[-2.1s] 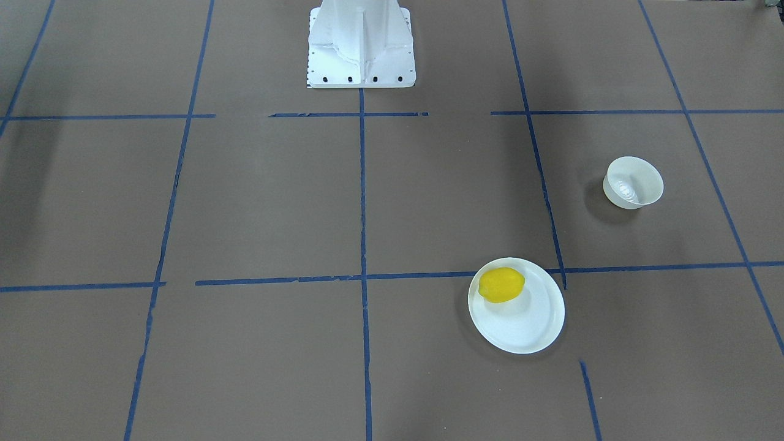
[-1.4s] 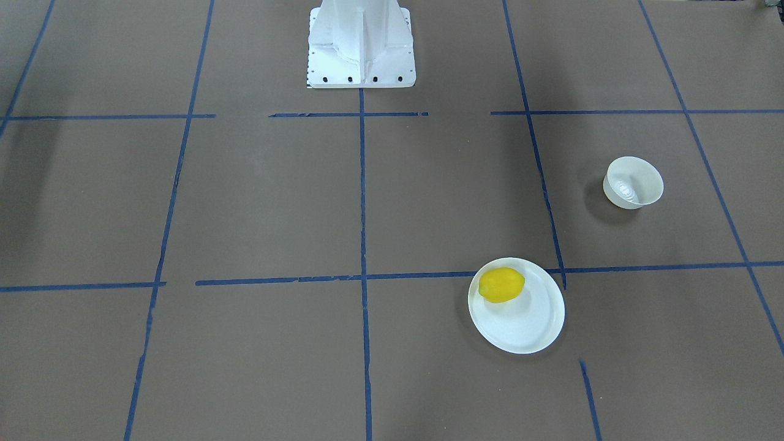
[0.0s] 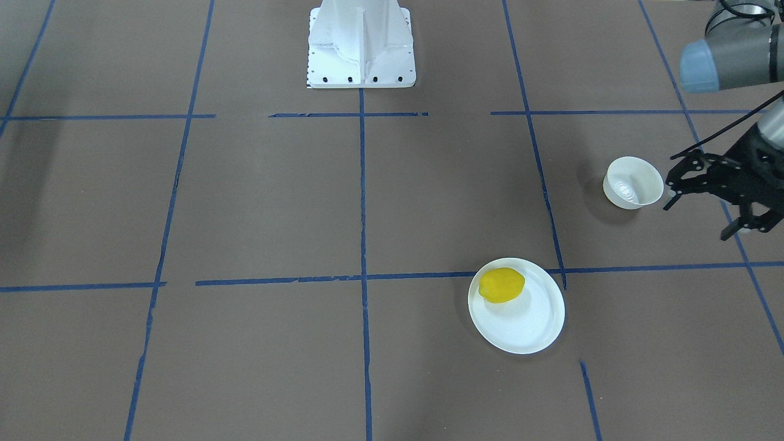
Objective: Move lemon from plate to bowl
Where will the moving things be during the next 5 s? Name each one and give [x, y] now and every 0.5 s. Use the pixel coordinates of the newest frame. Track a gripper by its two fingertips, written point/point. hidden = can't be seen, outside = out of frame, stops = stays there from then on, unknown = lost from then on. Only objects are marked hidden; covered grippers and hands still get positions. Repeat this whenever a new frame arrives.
yellow lemon: [501, 284] [501, 284] [501, 284] [501, 284] [502, 285] [503, 287] [513, 286] [550, 279] [588, 271] [621, 231] [653, 181]
black robot gripper: [665, 208]/[723, 238] [601, 228]/[650, 261] [538, 247]/[576, 284] [502, 261]/[535, 300] [495, 267]/[525, 304] [496, 270]/[522, 303] [504, 270]/[529, 299] [537, 264]/[569, 288] [569, 257]/[608, 277] [601, 220]/[640, 230] [633, 175]/[671, 175]

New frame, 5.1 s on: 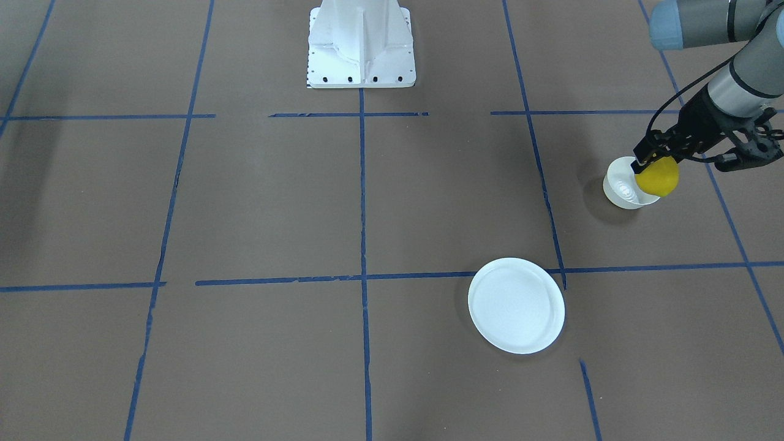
yellow lemon: [657, 175] [670, 168] [662, 172] [653, 177] [643, 181] [636, 180] stops
black robot gripper: [637, 169]/[675, 168] [650, 163]/[687, 161] [643, 167]/[679, 165] [634, 171]/[669, 169] [625, 175]/[660, 172] [621, 174]/[662, 170] outside outside outside outside outside

